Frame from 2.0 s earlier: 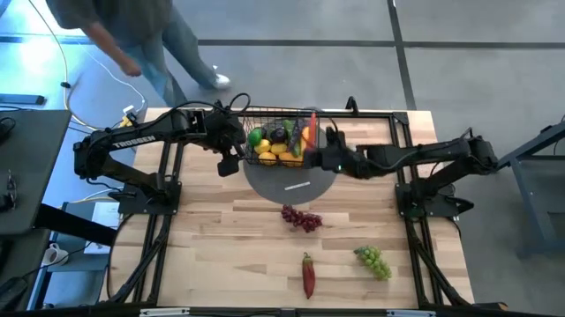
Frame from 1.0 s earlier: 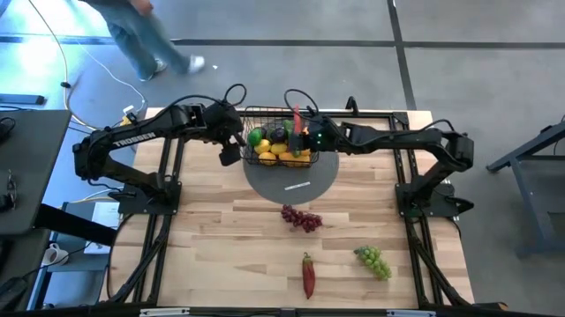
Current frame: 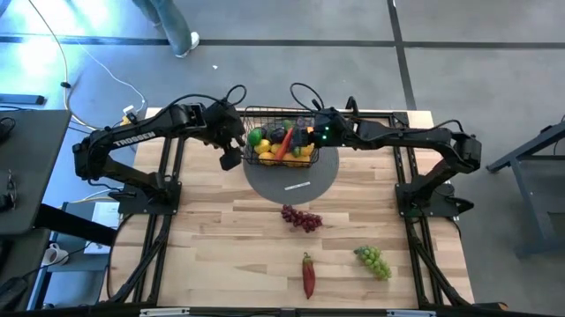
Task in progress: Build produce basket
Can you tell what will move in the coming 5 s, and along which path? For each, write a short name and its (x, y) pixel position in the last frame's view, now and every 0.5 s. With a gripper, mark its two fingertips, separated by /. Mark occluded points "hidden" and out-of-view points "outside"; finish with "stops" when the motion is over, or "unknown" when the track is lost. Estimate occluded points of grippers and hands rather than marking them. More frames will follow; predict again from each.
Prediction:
red grape bunch: (302, 219) (302, 219) (302, 219) (302, 219) (302, 219) (302, 219) (302, 220) (302, 219) (298, 216) (287, 177) (272, 143)
robot's left gripper: (238, 137)/(243, 153) (243, 156)/(245, 172) (252, 174)/(250, 192) (273, 184)/(270, 202) (292, 196)/(288, 213) (299, 210)/(295, 226) (297, 213)/(293, 229) (293, 220)/(292, 226) (293, 214)/(293, 214) (291, 182)/(291, 183) (269, 141)/(269, 141)
robot's right gripper: (292, 138)/(301, 138) (288, 157)/(296, 156) (298, 188)/(307, 187) (314, 216)/(324, 213) (328, 229)/(337, 225) (331, 231)/(341, 227) (333, 232)/(343, 228) (333, 232)/(344, 228) (333, 229)/(344, 225) (334, 226)/(345, 223) (337, 223)/(348, 223)

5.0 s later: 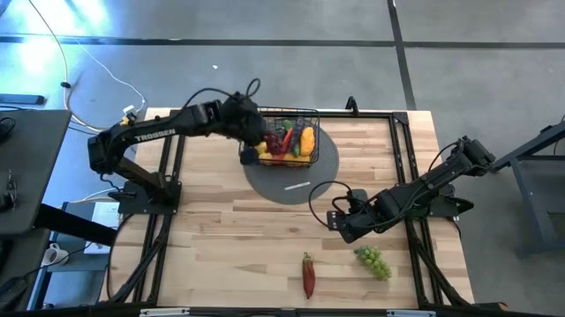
red grape bunch: (272, 143) (261, 136) (258, 141) (256, 144) stops
green grape bunch: (374, 262) (374, 262) (374, 262) (374, 262) (374, 262) (374, 262) (374, 262) (374, 262) (374, 262) (370, 265) (350, 252)
robot's left gripper: (269, 141)/(269, 141) (256, 131)/(256, 131) (251, 139)/(251, 140) (251, 139)/(251, 143) (248, 130)/(248, 142) (250, 133)/(251, 145) (247, 129)/(249, 142) (244, 142)/(247, 155) (246, 164)/(248, 177) (247, 165)/(248, 179) (253, 151)/(254, 166)
robot's right gripper: (337, 223)/(348, 223) (338, 222)/(350, 222) (338, 222)/(350, 223) (337, 225)/(349, 227) (341, 232)/(353, 233) (352, 250)/(364, 248) (363, 258)/(374, 254) (373, 262)/(384, 256) (373, 268)/(383, 262) (369, 270)/(374, 268) (348, 260)/(348, 260)

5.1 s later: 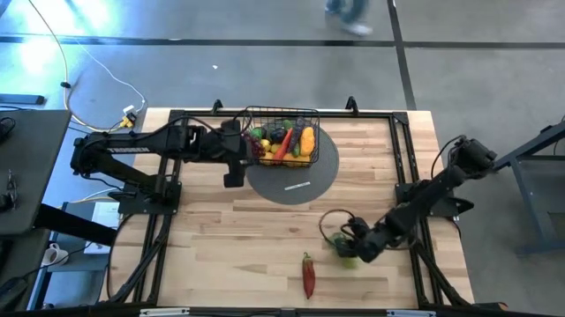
green grape bunch: (345, 249) (324, 205) (303, 161) (282, 117) (271, 120) (266, 128) (264, 134) (263, 138) stops
robot's left gripper: (253, 148)/(254, 163) (249, 133)/(250, 148) (243, 122)/(246, 135) (237, 114)/(243, 127) (233, 109)/(239, 121) (232, 109)/(238, 121) (233, 110)/(239, 122) (232, 112)/(238, 124) (234, 130)/(238, 143) (232, 138)/(236, 151) (235, 148)/(239, 161)
robot's right gripper: (342, 256)/(343, 256) (319, 219)/(320, 219) (299, 167)/(299, 167) (282, 124)/(282, 124) (268, 125)/(268, 125) (267, 134)/(267, 134) (265, 138)/(269, 137) (258, 132)/(264, 130) (266, 121)/(274, 118) (286, 132)/(295, 127) (315, 153)/(324, 148)

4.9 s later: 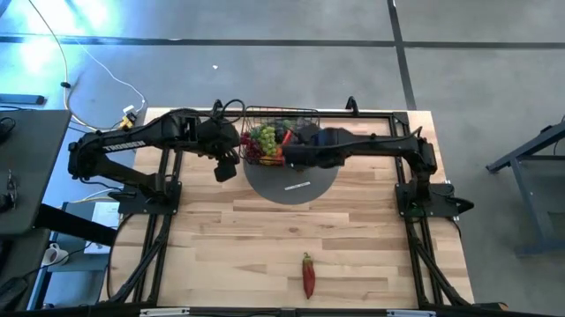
robot's left gripper: (234, 146)/(238, 159) (236, 149)/(241, 162) (233, 152)/(237, 164) (233, 152)/(237, 165) (232, 152)/(236, 165) (232, 152)/(235, 165) (232, 152)/(235, 165) (233, 151)/(235, 164) (232, 145)/(234, 159) (223, 131)/(226, 145) (213, 124)/(217, 138)
robot's right gripper: (310, 148)/(320, 143) (314, 179)/(323, 173) (319, 215)/(328, 209) (316, 245)/(326, 239) (306, 270)/(321, 263) (301, 286)/(316, 280) (303, 287)/(317, 282) (308, 284)/(310, 283) (286, 268)/(289, 267) (273, 233)/(276, 233) (276, 194)/(278, 193)

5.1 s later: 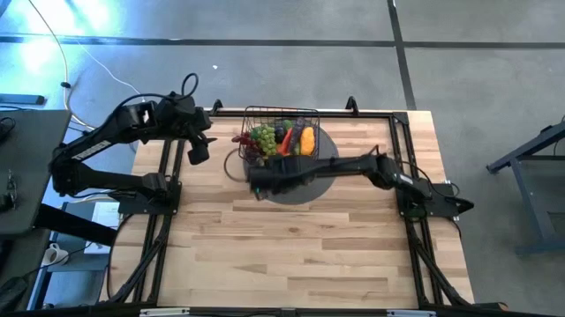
robot's left gripper: (212, 124)/(216, 138) (211, 124)/(216, 138) (211, 124)/(216, 138) (214, 128)/(218, 142) (211, 136)/(214, 150) (209, 146)/(213, 158) (214, 152)/(215, 162) (222, 160)/(222, 170) stops
robot's right gripper: (277, 185)/(280, 184) (286, 147)/(288, 146) (297, 147)/(299, 146) (293, 149)/(301, 146) (291, 139)/(302, 134) (276, 138)/(287, 134) (267, 149)/(278, 144) (289, 138)/(300, 132) (336, 120)/(347, 110) (355, 130)/(365, 121) (359, 150)/(365, 142)

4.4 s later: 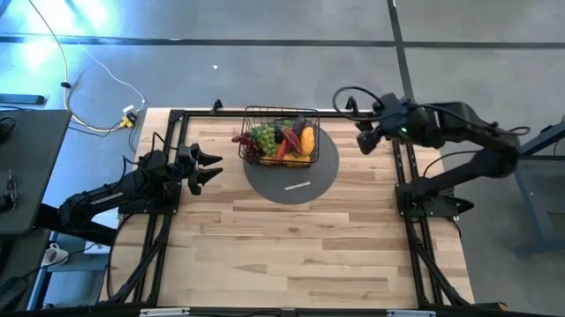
robot's right gripper: (355, 124)/(366, 115) (359, 147)/(366, 139) (356, 162)/(361, 156) (358, 169)/(362, 162) stops

